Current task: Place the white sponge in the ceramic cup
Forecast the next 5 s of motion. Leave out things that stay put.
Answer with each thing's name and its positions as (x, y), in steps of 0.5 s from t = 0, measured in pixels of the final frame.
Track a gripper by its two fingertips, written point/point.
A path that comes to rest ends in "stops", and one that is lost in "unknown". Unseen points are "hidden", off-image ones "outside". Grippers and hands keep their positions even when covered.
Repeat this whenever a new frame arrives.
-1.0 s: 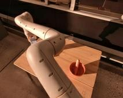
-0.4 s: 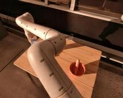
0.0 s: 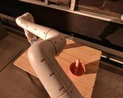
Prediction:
robot gripper: (32, 45)/(38, 43) (32, 45)/(38, 43) (32, 46)/(38, 43) (32, 46)/(38, 44) (32, 46)/(38, 44) (31, 45)/(40, 43) (29, 44)/(41, 41) (29, 43)/(42, 40) (28, 41)/(42, 38) (29, 44)/(42, 40) (28, 47)/(40, 43)

